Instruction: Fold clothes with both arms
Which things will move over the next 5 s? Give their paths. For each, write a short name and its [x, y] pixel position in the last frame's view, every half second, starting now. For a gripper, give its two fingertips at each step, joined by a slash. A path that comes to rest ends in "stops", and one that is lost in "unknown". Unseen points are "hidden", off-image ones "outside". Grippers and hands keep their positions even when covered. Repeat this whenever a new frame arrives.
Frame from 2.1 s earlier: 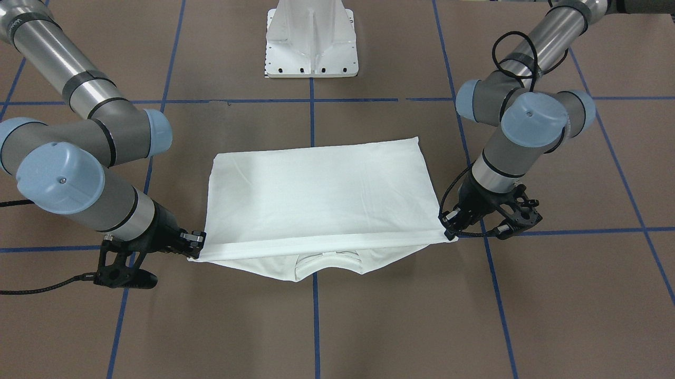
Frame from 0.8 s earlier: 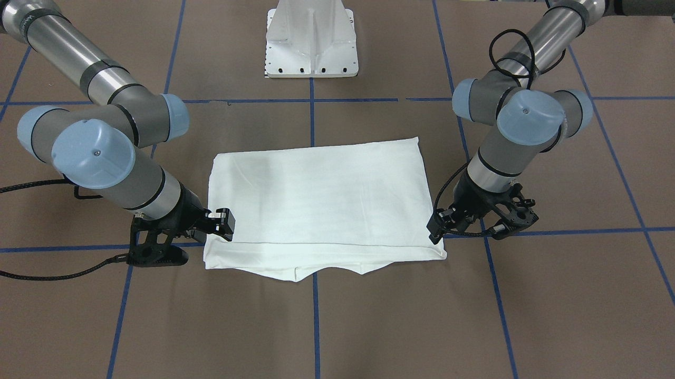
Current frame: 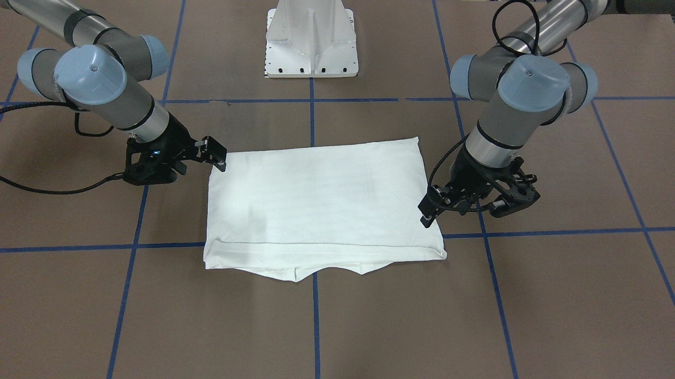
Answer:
white folded shirt: [322, 207] [322, 207] [320, 207] [316, 205] [292, 185] [260, 157] [233, 134] stops
robot's left gripper: [458, 213]/[425, 224] [458, 212]/[424, 222] [458, 213]/[425, 224] [459, 213]/[425, 224] [457, 212]/[424, 223] [453, 210]/[420, 220] [437, 202]/[403, 211] [416, 186]/[382, 193] [363, 123]/[332, 130] [351, 110]/[323, 120] [346, 115]/[326, 123]
robot's right gripper: [223, 171]/[187, 174] [230, 159]/[196, 161] [236, 155]/[210, 157] [224, 155]/[220, 156] [198, 140]/[197, 140] [166, 90]/[165, 90] [184, 43]/[184, 43] [203, 40]/[185, 42] [211, 69]/[177, 74] [198, 81]/[164, 87] [195, 83]/[161, 88]

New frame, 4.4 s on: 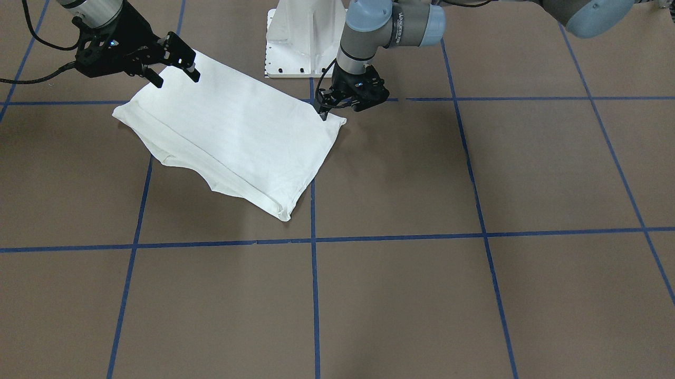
white folded shirt: [231, 133] [231, 133] [231, 134] [249, 148] [283, 176] [294, 194] [300, 210] [306, 226] stops
robot's left gripper: [351, 108]/[323, 118] [348, 114]/[325, 123] [338, 121]/[332, 123] [349, 145]/[349, 145] [385, 199]/[384, 199] [382, 259]/[381, 259] [371, 296]/[370, 297] [375, 308]/[370, 309] [394, 306]/[362, 312] [421, 246]/[382, 250] [438, 178]/[399, 177]
robot's right gripper: [198, 81]/[164, 86] [196, 83]/[162, 88] [193, 84]/[159, 89] [188, 86]/[154, 91] [184, 88]/[150, 92] [182, 90]/[148, 94] [180, 92]/[145, 96] [180, 95]/[146, 99] [182, 109]/[146, 113] [209, 119]/[171, 121] [263, 126]/[225, 128]

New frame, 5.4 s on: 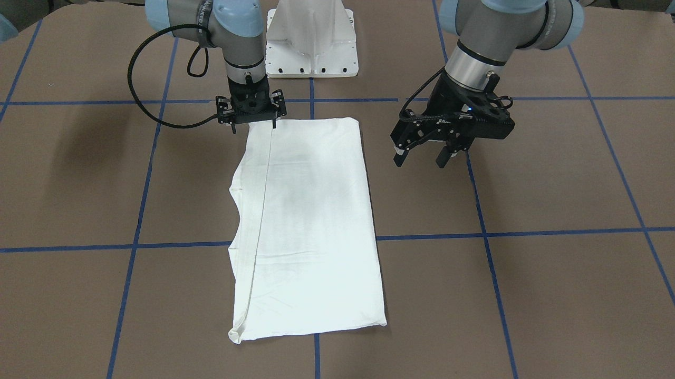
robot's left gripper: [437, 167]/[398, 165] [435, 167]/[397, 166] [431, 169]/[393, 168] [430, 169]/[392, 168] [425, 168]/[387, 167] [419, 166]/[381, 165] [411, 162]/[374, 161] stops
robot's right gripper: [272, 128]/[236, 132] [279, 129]/[245, 134] [277, 132]/[244, 136] [273, 133]/[240, 138] [263, 135]/[229, 140] [237, 134]/[202, 139] [215, 138]/[178, 143] [244, 163]/[206, 169] [259, 185]/[223, 193] stops

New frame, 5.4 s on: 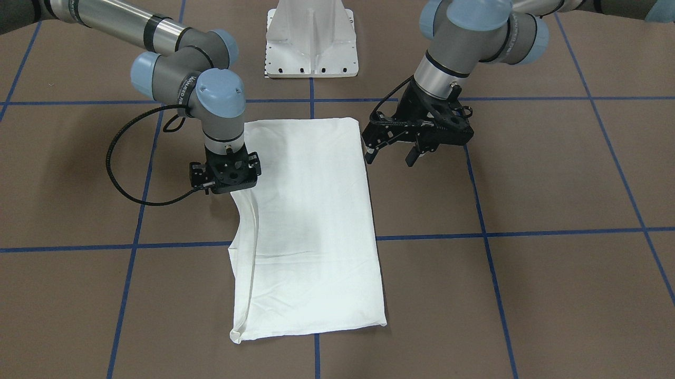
robot's left gripper: [406, 165]/[368, 162] [402, 163]/[364, 160] [403, 157]/[367, 154] [372, 124]/[341, 127] [368, 118]/[340, 124] [363, 123]/[338, 129] [358, 126]/[339, 131] [347, 127]/[345, 127] stops
robot's right gripper: [245, 186]/[209, 193] [208, 187]/[169, 195] [210, 169]/[170, 179] [219, 145]/[178, 152] [227, 136]/[189, 142] [228, 135]/[190, 142] [229, 135]/[190, 141] [230, 135]/[192, 142] [250, 131]/[213, 131] [263, 130]/[232, 120] [262, 131]/[235, 117]

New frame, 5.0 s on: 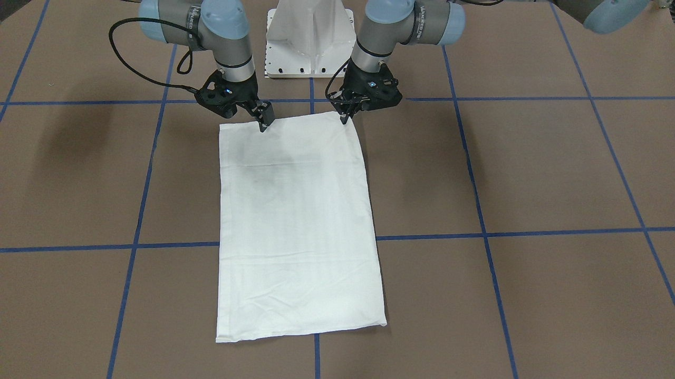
robot's right gripper: [262, 132]/[235, 117] [265, 131]/[237, 116] [266, 134]/[239, 120] [264, 135]/[237, 120] [265, 134]/[237, 119] [265, 135]/[238, 120] [264, 135]/[241, 122] [262, 135]/[242, 124] [256, 132]/[250, 128] [256, 131]/[251, 128] [265, 134]/[243, 122]

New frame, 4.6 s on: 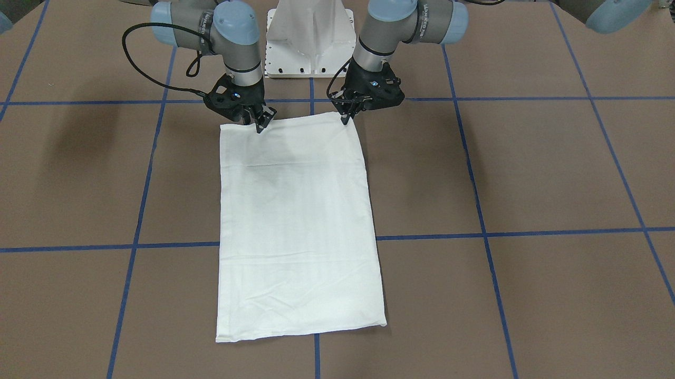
white folded shirt: [298, 228] [298, 228] [298, 228] [298, 228] [297, 227] [297, 226] [298, 224] [304, 194] [312, 148] [317, 158] [321, 166]
robot's left gripper: [346, 122]/[344, 123] [346, 123]/[344, 123] [346, 123]/[344, 123] [346, 123]/[344, 123] [347, 123]/[345, 124] [347, 124]/[345, 124] [346, 117]/[344, 118] [347, 73]/[344, 73] [349, 44]/[347, 44] [364, 67]/[362, 67] [379, 118]/[376, 119]
robot's right gripper: [258, 132]/[249, 128] [266, 134]/[242, 121] [266, 136]/[240, 122] [264, 136]/[241, 123] [261, 134]/[247, 127] [259, 130]/[259, 130] [263, 125]/[262, 124] [259, 91]/[259, 90] [259, 63]/[258, 62] [261, 83]/[261, 83] [269, 122]/[268, 122]

